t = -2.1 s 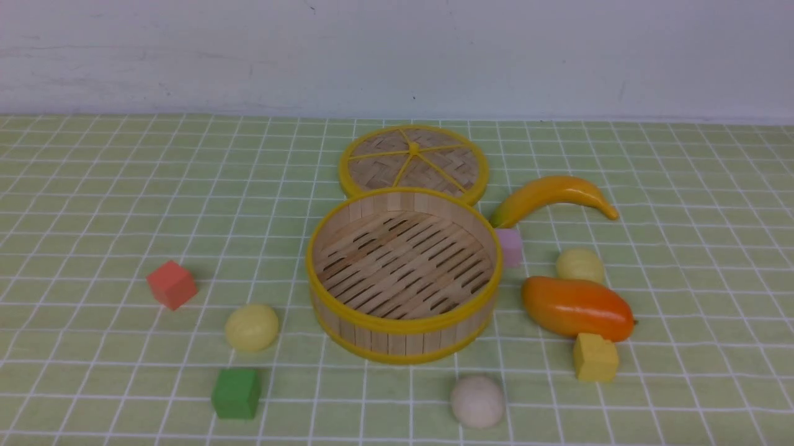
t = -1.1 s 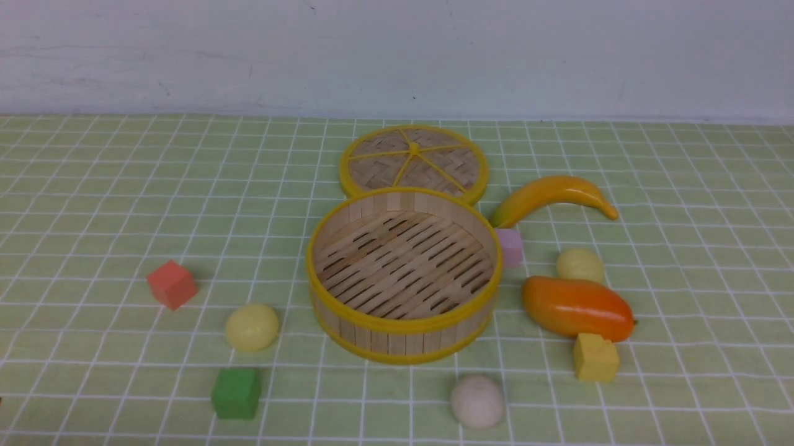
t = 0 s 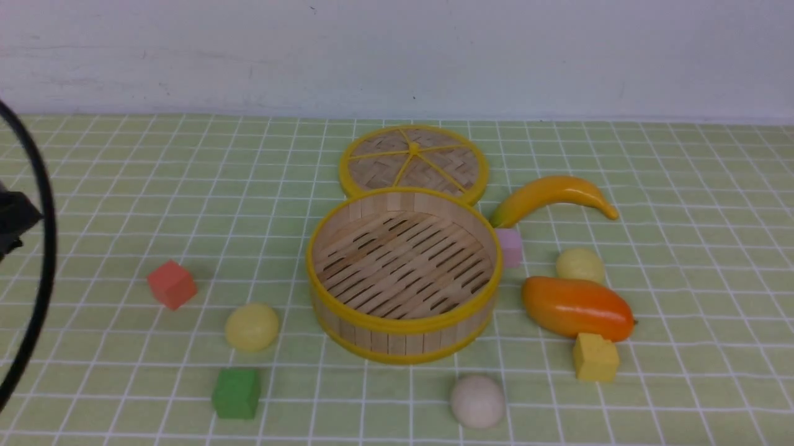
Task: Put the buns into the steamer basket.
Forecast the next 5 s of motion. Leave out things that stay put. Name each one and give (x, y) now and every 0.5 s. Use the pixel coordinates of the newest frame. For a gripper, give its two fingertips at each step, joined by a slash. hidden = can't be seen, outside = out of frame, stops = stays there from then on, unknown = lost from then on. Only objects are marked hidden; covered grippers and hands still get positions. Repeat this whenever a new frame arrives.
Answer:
yellow bun: (252, 327) (252, 327) (252, 327) (252, 327) (250, 314) (305, 247) (350, 266) stops
robot's left gripper: outside/(25, 208) (154, 271)/(182, 262) (223, 302)/(249, 300) (237, 315)/(261, 313) (248, 321)/(248, 321) (274, 219)/(274, 219) (346, 260)/(347, 260) (332, 266)/(354, 259) (185, 99)/(213, 94) outside outside

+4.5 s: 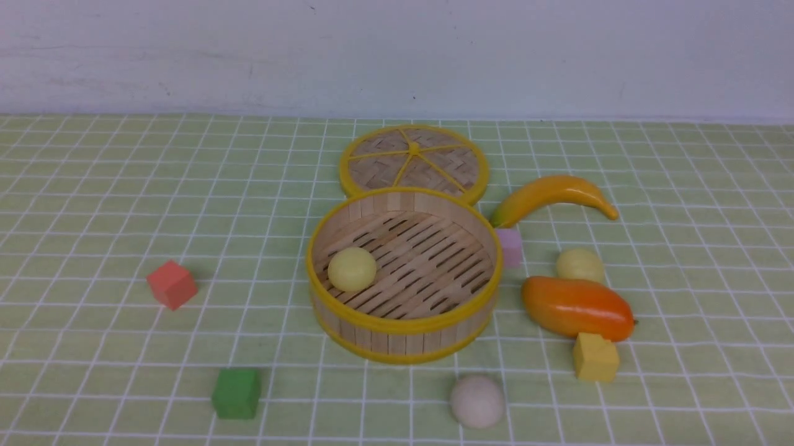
robot's right gripper: outside outside outside outside outside outside outside outside outside (595, 403)/(618, 399) (495, 381)/(518, 371)

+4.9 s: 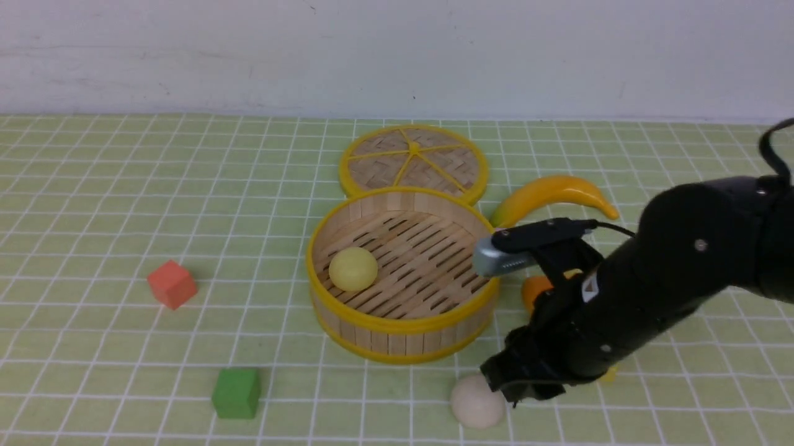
white bun: (478, 401) (478, 401) (478, 402) (457, 340) (421, 264) (414, 293) stops
yellow bun: hidden hidden hidden hidden (579, 269) (579, 269) (579, 269) (579, 268) (558, 240) (482, 233) (445, 242)
robot's right gripper: (505, 394)/(527, 383) (474, 382)/(499, 374) (469, 401)/(494, 395) (470, 365)/(473, 364) (417, 258)/(420, 257) (405, 269)/(443, 261) (585, 199)/(627, 199) (574, 265)/(602, 266) (588, 242)/(591, 242) (458, 217)/(461, 218) (439, 224)/(474, 225)

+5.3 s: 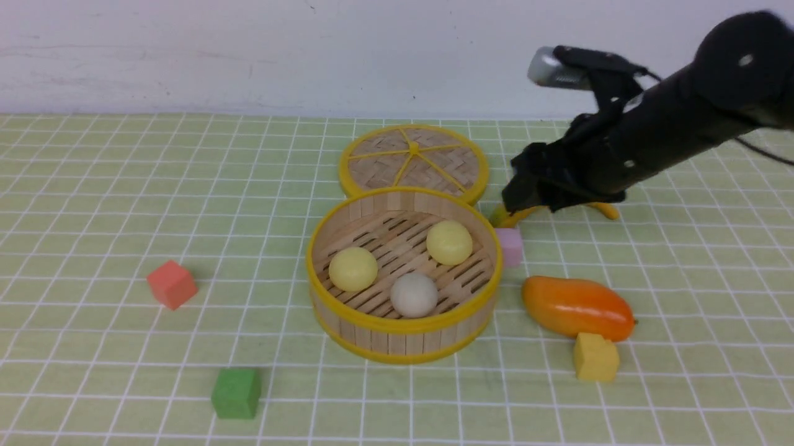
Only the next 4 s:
robot's right gripper: (498, 202)/(537, 201) outside outside outside outside stops

